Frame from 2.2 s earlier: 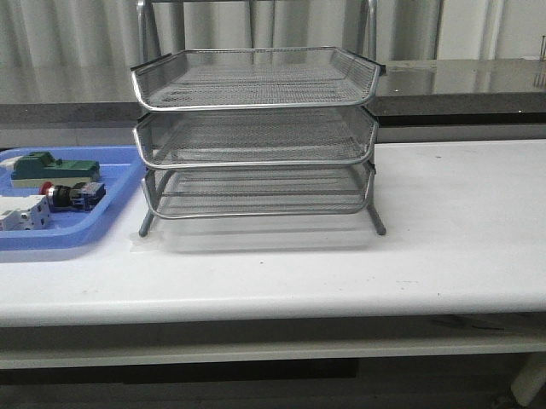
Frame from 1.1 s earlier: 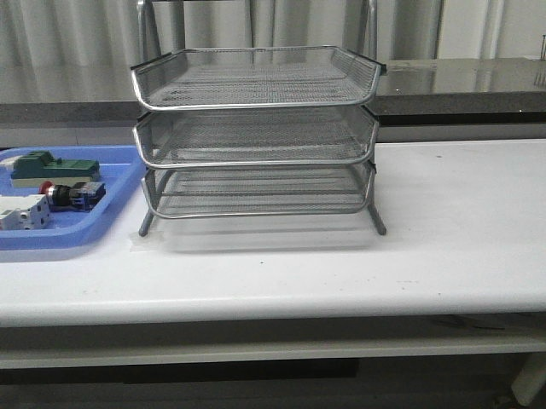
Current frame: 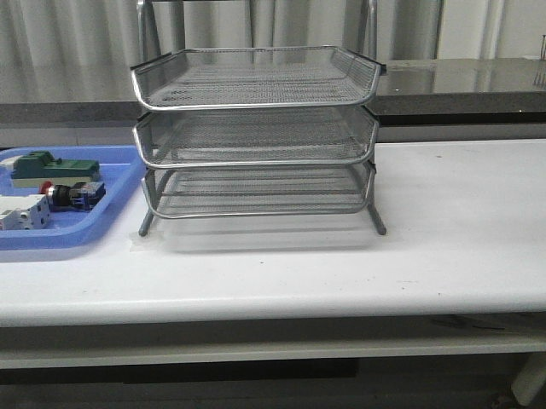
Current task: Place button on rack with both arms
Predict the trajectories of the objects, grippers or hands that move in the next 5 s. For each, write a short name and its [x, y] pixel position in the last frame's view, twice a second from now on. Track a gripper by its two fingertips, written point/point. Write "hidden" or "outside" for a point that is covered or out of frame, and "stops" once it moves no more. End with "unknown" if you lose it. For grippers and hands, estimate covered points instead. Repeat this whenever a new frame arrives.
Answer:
silver mesh tray: [256, 137] [256, 137] [256, 137] [256, 137] [256, 137] [256, 137] [254, 142] [251, 160] [249, 175] stops
robot's right gripper: outside [492, 80]/[525, 106] [408, 122]/[430, 148] [367, 139]/[385, 161] [348, 140]/[364, 162] [346, 150]/[350, 157] [345, 165]/[349, 171] [361, 201]/[365, 209] [374, 217]/[379, 226] [366, 192]/[390, 227] [445, 213]/[483, 236]

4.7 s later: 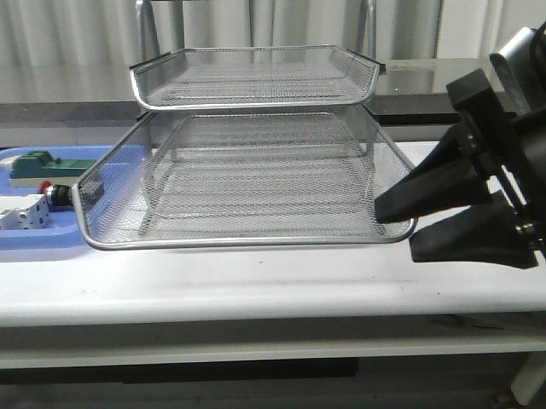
robot's left gripper: outside outside outside outside outside outside outside outside outside outside [6, 85]/[36, 103]
robot's right gripper: [379, 211]/[407, 244] [509, 202]/outside outside stops

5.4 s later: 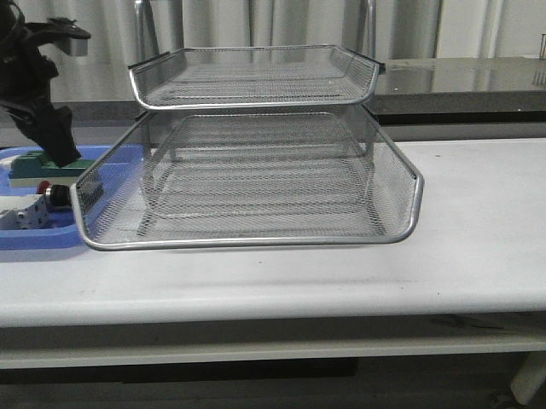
red push button switch: [73, 195] [73, 195] [73, 195] [71, 192] [67, 187] [48, 131] [29, 75] [96, 72] [185, 83] [232, 140] [247, 168]
robot's left gripper: [43, 139]/[64, 159] [56, 176]/[73, 199] [63, 190]/[79, 214] [68, 196]/[76, 209] [67, 189]/[74, 200] [44, 136]/[51, 146] [22, 80]/[32, 87] [46, 42]/[54, 50] [182, 76]/[189, 85] [247, 161]/[255, 174] [246, 169]/[260, 193]

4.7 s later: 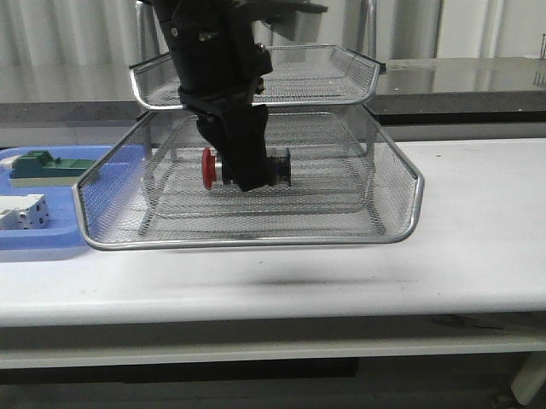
red push button switch: [247, 168] [247, 168] [229, 171] stops
robot's left gripper: [247, 172]/[255, 186] [243, 169]/[261, 195] [228, 118]/[254, 135] [154, 6]/[185, 12] outside outside stops

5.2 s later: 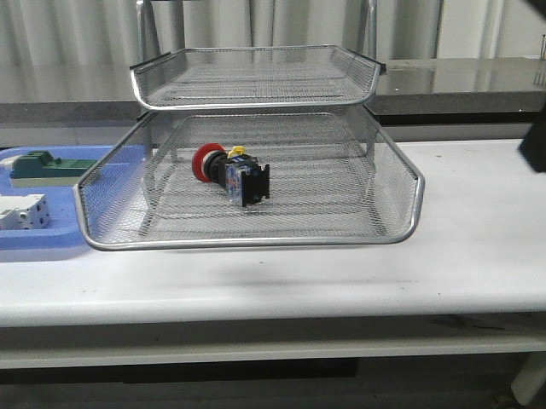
red push button switch: [232, 174] [232, 174] [236, 158] [241, 139] [244, 127] stops
silver mesh tray: [248, 177] [248, 177] [252, 165] [256, 149] [256, 137] stops
robot's right gripper: [522, 160]/[522, 160] [352, 307]/[352, 307] [280, 311]/[280, 311] [276, 233]/[276, 233] [304, 208]/[304, 208] [342, 165]/[342, 165] [541, 107]/[541, 107] outside stops

